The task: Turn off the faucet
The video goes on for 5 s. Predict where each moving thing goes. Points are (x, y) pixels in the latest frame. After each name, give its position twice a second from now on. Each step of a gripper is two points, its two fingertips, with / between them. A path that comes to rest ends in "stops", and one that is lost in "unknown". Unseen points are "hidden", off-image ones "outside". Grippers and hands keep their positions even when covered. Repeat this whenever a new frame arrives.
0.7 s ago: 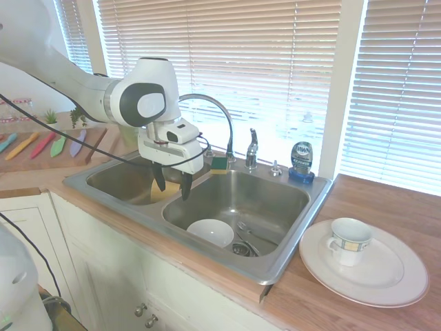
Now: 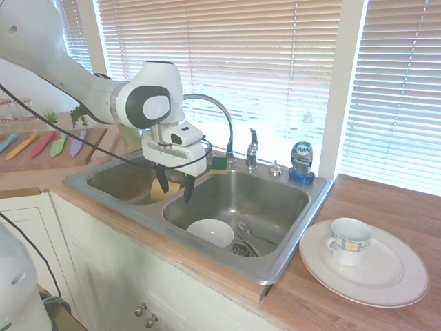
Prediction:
chrome faucet lever handle: (254, 138) (254, 138) (254, 138) (254, 138) (254, 138) (254, 138) (254, 138) (253, 138) (252, 140) (248, 145) (247, 146)
gripper: (188, 198)/(168, 189) (186, 197)/(172, 191) (184, 192)/(178, 189) (203, 169)/(203, 169) (228, 145)/(228, 145) (246, 130)/(246, 130) (253, 125)/(253, 125) (254, 130)/(254, 130) (255, 136)/(255, 136) (249, 139)/(249, 139) (243, 139)/(243, 139)

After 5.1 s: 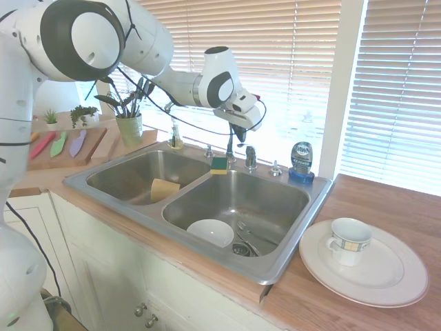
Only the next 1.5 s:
gripper: (242, 139)/(242, 139) (234, 147)/(234, 147) (217, 172)/(217, 172) (190, 188)/(190, 188)

